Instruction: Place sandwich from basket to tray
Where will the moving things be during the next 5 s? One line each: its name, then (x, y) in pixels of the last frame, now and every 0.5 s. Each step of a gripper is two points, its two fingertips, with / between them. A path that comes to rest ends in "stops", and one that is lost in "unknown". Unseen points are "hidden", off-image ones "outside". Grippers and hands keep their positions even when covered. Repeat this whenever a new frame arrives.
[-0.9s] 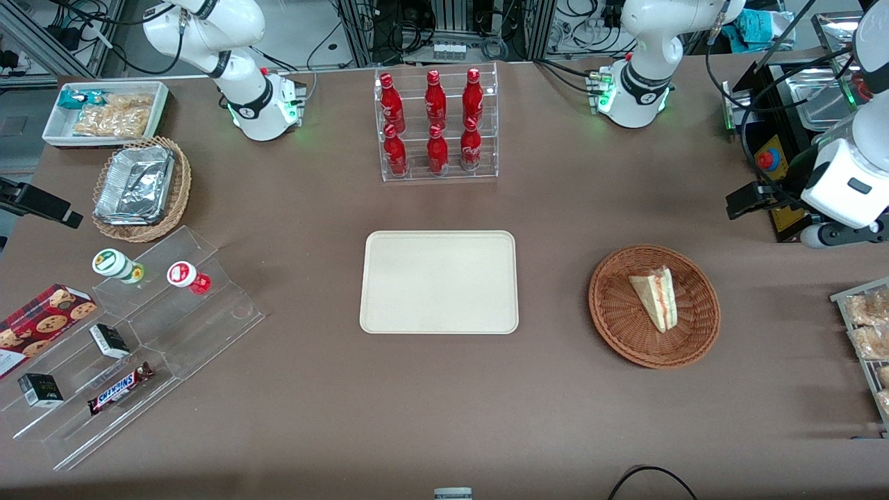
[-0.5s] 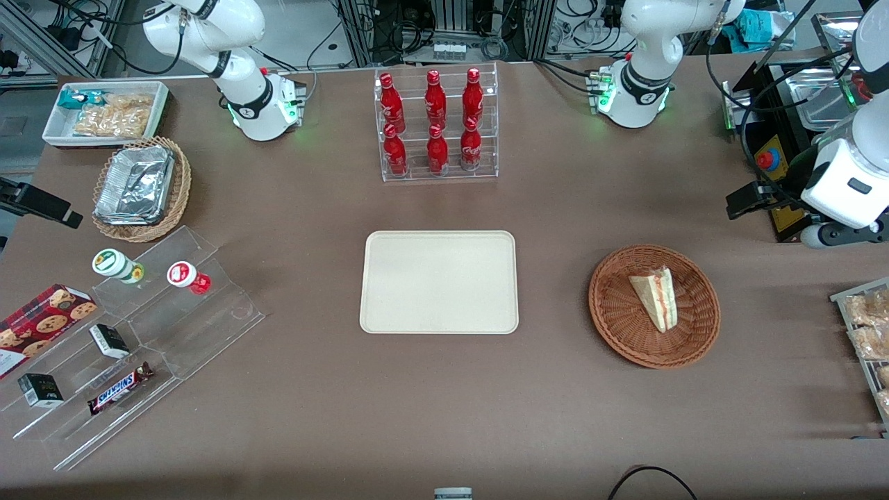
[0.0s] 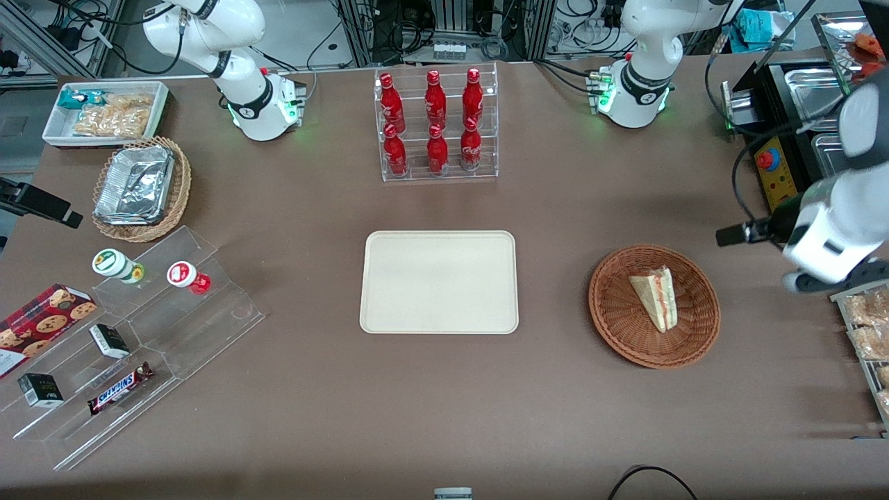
triangular sandwich: (657, 297) (657, 297) (657, 297) (657, 297) (657, 297) (659, 302) (645, 307) (580, 296) (499, 277) (465, 274) (458, 276)
gripper: (719, 242)/(769, 232) (672, 299)/(708, 279) (660, 296)/(692, 276) (647, 301)/(678, 281) (642, 299)/(672, 280) (649, 294)/(660, 287) (657, 304)/(663, 300) (576, 284)/(583, 282) (488, 245)/(497, 244) (469, 257)/(478, 256) (457, 258)/(466, 257)

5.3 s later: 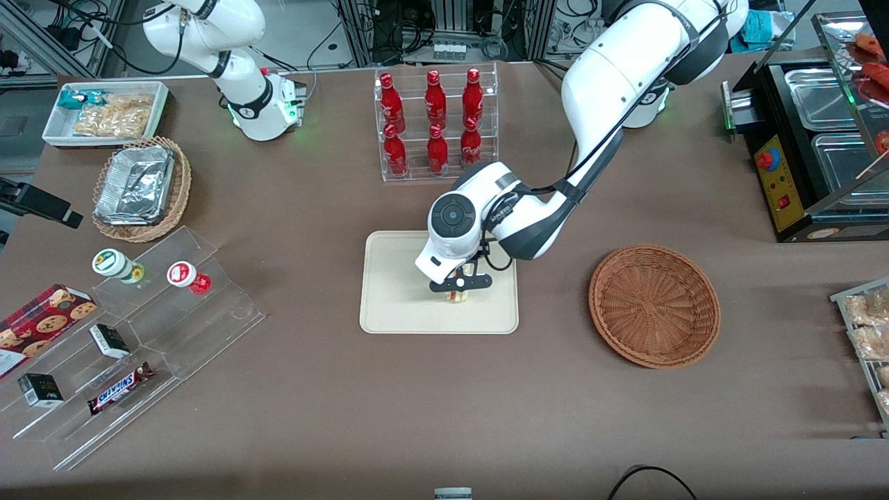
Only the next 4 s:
gripper: (454, 260)/(464, 259) (447, 263)/(467, 261) (448, 285)/(488, 278) (518, 300)/(563, 287) (664, 282)/(718, 272) (758, 248)/(816, 243) (768, 235)/(826, 228) (767, 187)/(827, 180) (741, 178)/(800, 167)

